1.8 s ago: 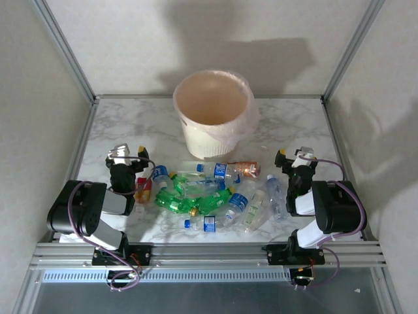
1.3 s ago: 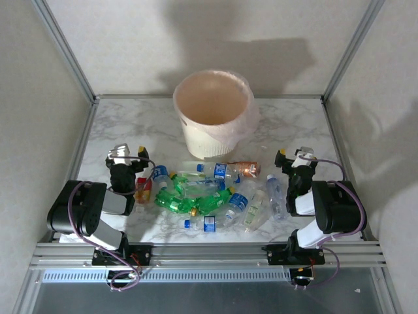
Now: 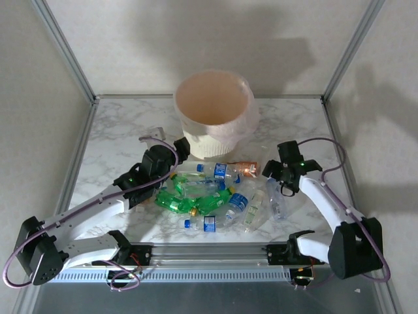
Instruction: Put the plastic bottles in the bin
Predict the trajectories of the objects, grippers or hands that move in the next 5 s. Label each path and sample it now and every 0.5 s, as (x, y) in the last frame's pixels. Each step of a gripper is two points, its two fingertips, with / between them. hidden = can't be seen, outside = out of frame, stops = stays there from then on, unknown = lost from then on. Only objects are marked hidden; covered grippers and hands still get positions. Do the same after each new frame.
clear bluish unlabelled bottle: (276, 198) (278, 198) (277, 197) (278, 188) (268, 123) (249, 78) (231, 83) hidden hidden hidden hidden
robot's left gripper: (163, 145)/(182, 139) (164, 146)/(183, 139) (163, 146)/(181, 138) (160, 147)/(177, 140) (150, 147)/(166, 137) (144, 150)/(160, 139) (136, 159)/(152, 145) (128, 174)/(142, 160) (162, 176)/(176, 168) (174, 188)/(190, 183) (181, 188)/(196, 186)
robot's right gripper: (269, 173)/(289, 183) (268, 187)/(286, 195) (272, 191)/(285, 197) (277, 183)/(287, 188) (275, 102)/(286, 108) (236, 64)/(248, 69) (228, 66)/(246, 74) (252, 93)/(271, 100) (266, 142)/(284, 150) (266, 143)/(285, 152) (264, 146)/(283, 155)

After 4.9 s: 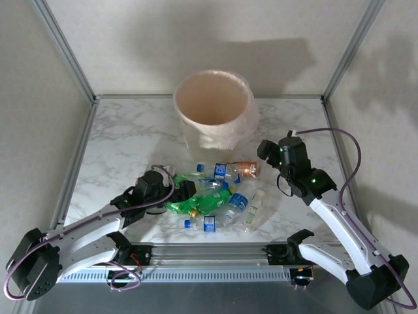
clear bottle with blue cap and light blue label: (205, 187) (205, 187) (206, 187) (208, 185) (211, 178) (219, 152) (219, 98) (211, 86) (213, 111) hidden hidden
robot's left gripper: (180, 189)/(195, 186) (184, 188)/(198, 186) (187, 185)/(200, 184) (191, 185)/(201, 184) (193, 179)/(201, 178) (199, 154)/(205, 154) (201, 96)/(208, 93) (193, 89)/(203, 84) (191, 95)/(206, 89) (163, 97)/(179, 90) (139, 140)/(154, 130)

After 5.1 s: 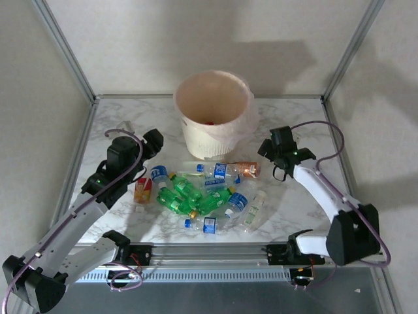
clear bottle with small green neck label: (259, 162) (259, 162) (259, 162) (260, 162) (265, 159) (268, 139) (252, 116) (226, 99) hidden hidden hidden
robot's left gripper: (142, 141)/(156, 132) (144, 140)/(157, 131) (145, 140)/(159, 131) (146, 140)/(159, 131) (147, 141)/(160, 132) (145, 144)/(159, 135) (146, 148)/(159, 139) (146, 150)/(159, 140) (146, 150)/(159, 140) (152, 152)/(163, 143) (163, 162)/(170, 155)
robot's right gripper: (266, 149)/(285, 160) (256, 147)/(275, 156) (256, 152)/(271, 159) (259, 151)/(272, 158) (268, 142)/(281, 149) (277, 122)/(291, 131) (252, 77)/(266, 85) (228, 68)/(245, 76) (231, 74)/(249, 82) (245, 128)/(261, 134) (233, 164)/(246, 170)

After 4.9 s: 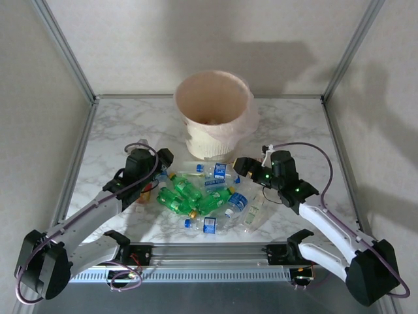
clear bottle with blue cap and dark blue label: (218, 171) (218, 171) (217, 171) (216, 171) (215, 171) (217, 170) (218, 157) (216, 114) (214, 77) hidden hidden
robot's left gripper: (160, 159)/(169, 152) (170, 165)/(178, 160) (177, 168)/(184, 163) (178, 169)/(185, 163) (179, 169)/(186, 164) (179, 167)/(187, 161) (164, 158)/(174, 150) (162, 159)/(172, 150) (160, 159)/(169, 150) (155, 160)/(165, 151) (138, 164)/(151, 152)
robot's right gripper: (235, 163)/(248, 169) (230, 167)/(243, 173) (227, 167)/(240, 173) (224, 167)/(236, 173) (224, 168)/(233, 173) (225, 167)/(234, 171) (229, 163)/(238, 167) (229, 108)/(239, 111) (227, 81)/(240, 86) (227, 82)/(243, 89) (254, 118)/(271, 124)

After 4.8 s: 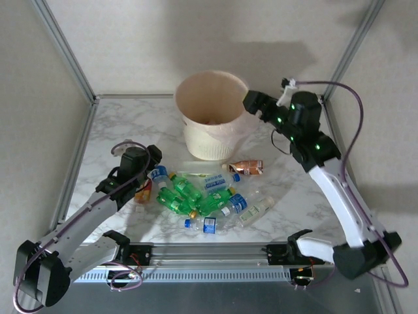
blue-label bottle with white cap: (159, 170) (159, 170) (159, 170) (159, 170) (161, 169) (162, 167) (163, 166) (161, 161) (157, 118) (171, 91) (196, 90)
robot's left gripper: (143, 160)/(154, 149) (135, 167)/(149, 155) (141, 161)/(156, 149) (146, 162)/(161, 152) (151, 160)/(164, 152) (152, 158)/(166, 150) (153, 158)/(165, 152) (150, 151)/(162, 145) (142, 114)/(154, 105) (164, 68)/(174, 58) (187, 77)/(199, 67)
robot's right gripper: (247, 94)/(264, 100) (256, 149)/(273, 156) (261, 160)/(278, 170) (263, 163)/(280, 174) (263, 163)/(280, 174) (263, 163)/(280, 174) (263, 162)/(280, 173) (265, 164)/(282, 175) (270, 168)/(288, 181) (268, 169)/(286, 182) (271, 175)/(288, 188)

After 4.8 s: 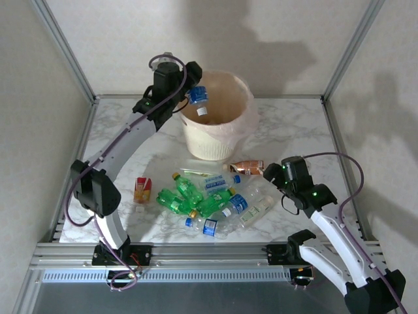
clear bottle with pale green label: (256, 212) (256, 212) (256, 212) (256, 212) (256, 213) (255, 216) (257, 217) (258, 218) (258, 219) (256, 193) (253, 149)
robot's left gripper: (187, 76)/(197, 67) (186, 78)/(201, 68) (171, 101)/(187, 95) (164, 144)/(180, 141) (162, 151)/(178, 147) (161, 152)/(177, 148) (159, 151)/(175, 147) (157, 151)/(173, 146) (156, 152)/(172, 148) (156, 153)/(171, 148) (150, 152)/(166, 146)
robot's right gripper: (270, 172)/(288, 184) (271, 179)/(289, 193) (267, 184)/(285, 198) (260, 195)/(278, 208) (255, 200)/(273, 213) (251, 204)/(268, 216) (254, 206)/(267, 215) (255, 198)/(273, 210) (251, 207)/(267, 217) (254, 211)/(265, 218) (260, 181)/(271, 189)

